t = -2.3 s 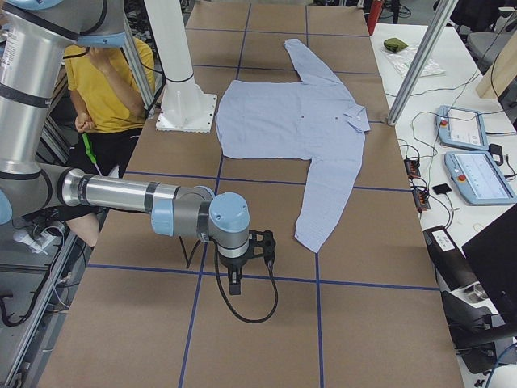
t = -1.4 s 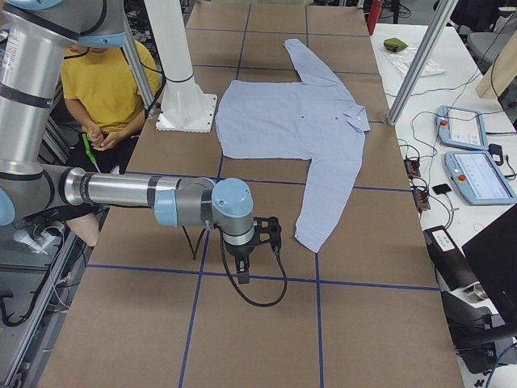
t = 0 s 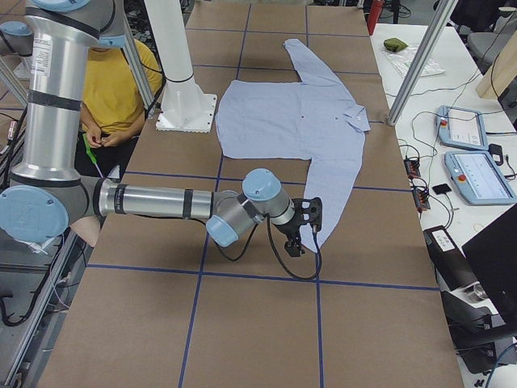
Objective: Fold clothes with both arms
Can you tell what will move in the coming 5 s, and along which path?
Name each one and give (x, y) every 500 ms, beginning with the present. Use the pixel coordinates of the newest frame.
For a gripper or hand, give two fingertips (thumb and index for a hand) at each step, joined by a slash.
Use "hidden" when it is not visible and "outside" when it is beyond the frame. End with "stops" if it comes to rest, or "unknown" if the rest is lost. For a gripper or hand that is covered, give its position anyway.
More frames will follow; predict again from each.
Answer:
light blue long-sleeved shirt: (301, 132) (301, 132) (301, 132) (301, 132) (301, 132) (301, 131) (301, 130) (299, 127) (297, 122) (296, 118) (295, 116)
robot's right gripper: (303, 228)/(302, 255) (306, 216)/(303, 239) (303, 222)/(300, 243) (305, 227)/(301, 244) (303, 230)/(300, 245) (302, 230)/(299, 244) (303, 230)/(303, 231) (315, 202)/(315, 203) (334, 136)/(335, 136) (333, 105)/(333, 105) (323, 98)/(323, 98)

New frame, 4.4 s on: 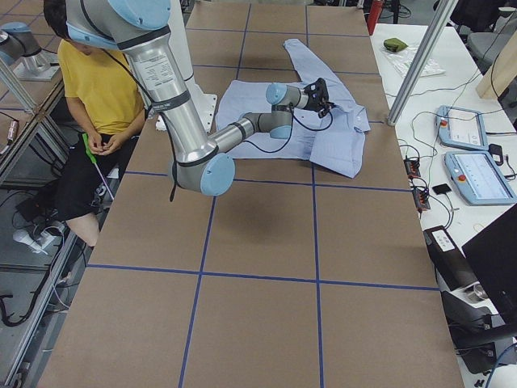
robot's left gripper: outside outside outside outside outside outside outside outside (309, 8)/(301, 14) (306, 17)/(301, 22) (299, 31)/(296, 35)
robot's right gripper: (334, 108)/(335, 109) (324, 98)/(324, 98) (318, 97)/(318, 97) (317, 92)/(317, 93) (312, 94)/(312, 94) (310, 83)/(310, 85) (309, 68)/(310, 74) (326, 82)/(326, 91) (338, 99)/(339, 111) (336, 121)/(341, 138) (330, 134)/(337, 153)

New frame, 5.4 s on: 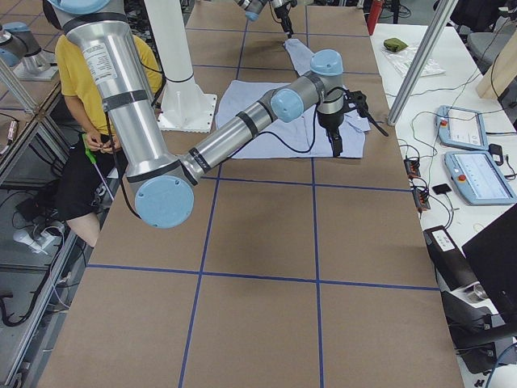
robot's left gripper: (293, 36)/(291, 39) (290, 40)/(288, 43) (289, 42)/(287, 44) (289, 43)/(289, 43) (297, 42)/(297, 42) (316, 48)/(316, 48) (315, 71)/(315, 71) (310, 87)/(310, 87) (299, 108)/(299, 108) (290, 122)/(286, 122) (289, 112)/(281, 115)
robot's right gripper: (330, 136)/(337, 155) (329, 137)/(336, 156) (329, 138)/(336, 157) (329, 138)/(335, 157) (329, 138)/(335, 157) (328, 138)/(334, 157) (328, 138)/(334, 158) (328, 139)/(334, 158) (328, 139)/(334, 158) (327, 140)/(333, 159) (321, 133)/(325, 152)

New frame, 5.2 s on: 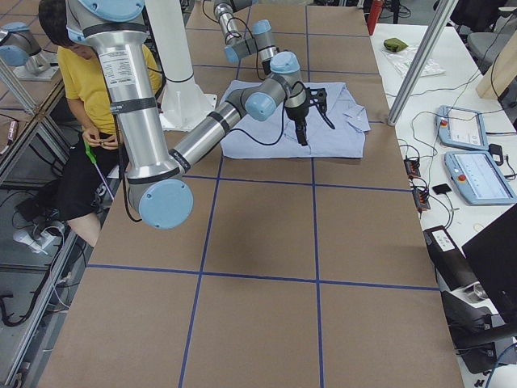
robot's left gripper: (285, 101)/(277, 105) (274, 77)/(266, 81) (259, 74)/(254, 79) (250, 78)/(246, 84) (243, 80)/(240, 87) (238, 82)/(235, 89) (237, 84)/(236, 87) stops
robot's right gripper: (307, 128)/(308, 146) (270, 126)/(268, 142) (251, 128)/(247, 144) (249, 128)/(246, 144) (249, 127)/(246, 143) (249, 128)/(245, 144) (249, 128)/(245, 144) (249, 128)/(245, 144) (245, 131)/(242, 147) (239, 139)/(235, 154) (231, 148)/(228, 156)

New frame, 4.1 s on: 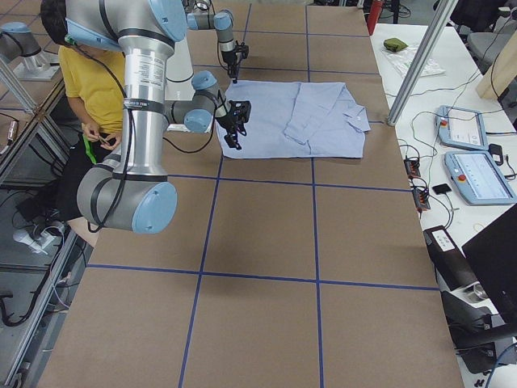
robot's left gripper: (236, 85)/(236, 85) (236, 85)/(236, 85) (238, 85)/(238, 85) (238, 85)/(238, 85) (238, 85)/(238, 85) (238, 85)/(238, 85) (235, 78)/(235, 79) (225, 48)/(225, 48) (243, 53)/(243, 53) (276, 47)/(276, 47) (299, 54)/(299, 54)
robot's right gripper: (244, 133)/(240, 149) (236, 141)/(232, 154) (230, 150)/(228, 158) (230, 151)/(228, 159) (229, 155)/(227, 160) (227, 154)/(227, 155) (225, 142)/(225, 143) (215, 114)/(215, 115) (230, 105)/(230, 105) (266, 101)/(266, 101) (302, 108)/(302, 108)

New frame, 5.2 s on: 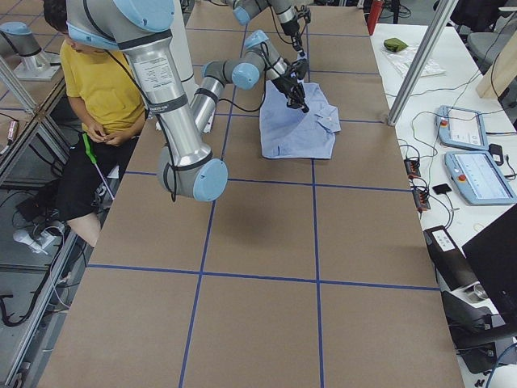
hand on the left: (104, 133)/(105, 141) (104, 134)/(105, 142) (103, 135)/(104, 143) (103, 136)/(104, 143) (96, 106)/(95, 108) (89, 75)/(85, 73) (86, 59)/(80, 55) stops
robot's left gripper: (306, 63)/(306, 63) (315, 77)/(315, 77) (318, 77)/(318, 77) (320, 81)/(320, 81) (320, 81)/(320, 82) (321, 80)/(320, 81) (320, 73)/(315, 80) (301, 67)/(295, 74) (284, 77)/(278, 82) (276, 83)/(272, 87) (275, 83)/(271, 87)
robot's right gripper: (312, 118)/(312, 118) (325, 135)/(325, 135) (332, 141)/(332, 141) (336, 141)/(336, 141) (335, 141)/(335, 144) (337, 142)/(336, 143) (337, 130)/(337, 142) (334, 125)/(333, 141) stops

